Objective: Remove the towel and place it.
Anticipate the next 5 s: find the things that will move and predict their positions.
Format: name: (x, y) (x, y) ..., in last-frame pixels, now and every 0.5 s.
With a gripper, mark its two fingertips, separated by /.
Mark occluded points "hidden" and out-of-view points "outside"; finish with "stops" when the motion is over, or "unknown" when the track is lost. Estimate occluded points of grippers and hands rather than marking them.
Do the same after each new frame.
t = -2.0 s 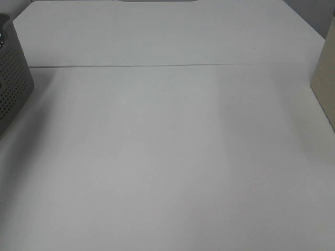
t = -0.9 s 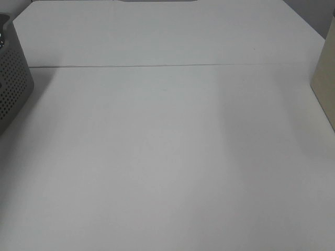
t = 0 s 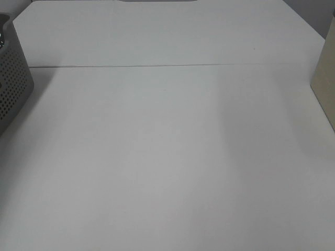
dark navy towel: hidden hidden hidden hidden (16, 44) (77, 39) (102, 46) (104, 48) (106, 49) (105, 50) (99, 40)
right gripper: outside outside outside outside outside (254, 111)/(280, 86) (215, 79)/(229, 58) (158, 98)/(171, 72) (145, 106)/(154, 90) (154, 93)/(157, 89) (171, 58)/(172, 53)

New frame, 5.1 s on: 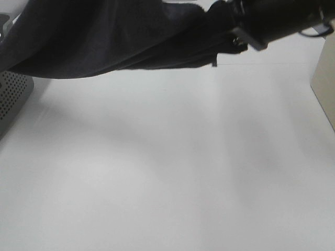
dark navy towel: (99, 36) (74, 36) (206, 60) (169, 50) (149, 44) (153, 42) (158, 40) (159, 39) (158, 41) (161, 49) (160, 62)

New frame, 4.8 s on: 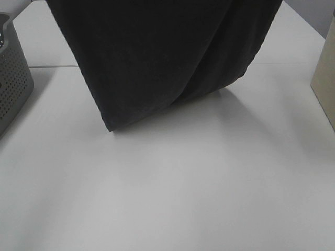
dark navy towel: (160, 51) (160, 79) (163, 114) (168, 150) (172, 181) stops
left gripper: outside (13, 56)/(15, 52) outside outside outside outside outside outside outside (140, 204)/(151, 196) (59, 97)/(92, 91)
right gripper: outside (295, 51)/(291, 45) outside outside outside outside outside outside outside (312, 172)/(274, 176) (298, 99)/(267, 90)

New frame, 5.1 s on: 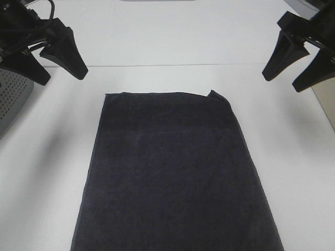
dark navy towel: (174, 181) (174, 181) (174, 181) (174, 181) (174, 181) (174, 181) (174, 182) (174, 183) (175, 180) (174, 173) (172, 167)
left gripper: (47, 82)/(84, 76) (68, 90)/(99, 81) (89, 99)/(114, 87) (96, 103)/(119, 91) (96, 104)/(119, 96) (102, 107)/(126, 100) (123, 111)/(136, 107) (133, 113)/(137, 112) (126, 107)/(130, 105) (126, 82)/(129, 81) (132, 63)/(136, 61)
right gripper: (296, 89)/(266, 77) (267, 92)/(242, 82) (237, 94)/(219, 86) (232, 96)/(213, 85) (230, 100)/(212, 90) (230, 105)/(214, 95) (220, 108)/(210, 103) (214, 110)/(210, 108) (221, 104)/(217, 103) (221, 81)/(217, 80) (219, 65)/(215, 63)

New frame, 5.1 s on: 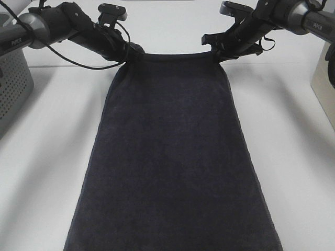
left gripper: (133, 59)/(138, 56) (136, 61)/(142, 58) (137, 63)/(143, 60) (138, 67)/(144, 62) (138, 68)/(145, 63) (140, 68)/(148, 63) stops
right gripper: (218, 61)/(215, 59) (217, 69)/(214, 66) (216, 65)/(211, 63) (213, 55)/(206, 54) (213, 58)/(205, 56) (214, 67)/(207, 63) (214, 68)/(209, 65) (215, 66)/(210, 64) (216, 60)/(212, 57) (218, 54)/(214, 51) (220, 48)/(216, 44)

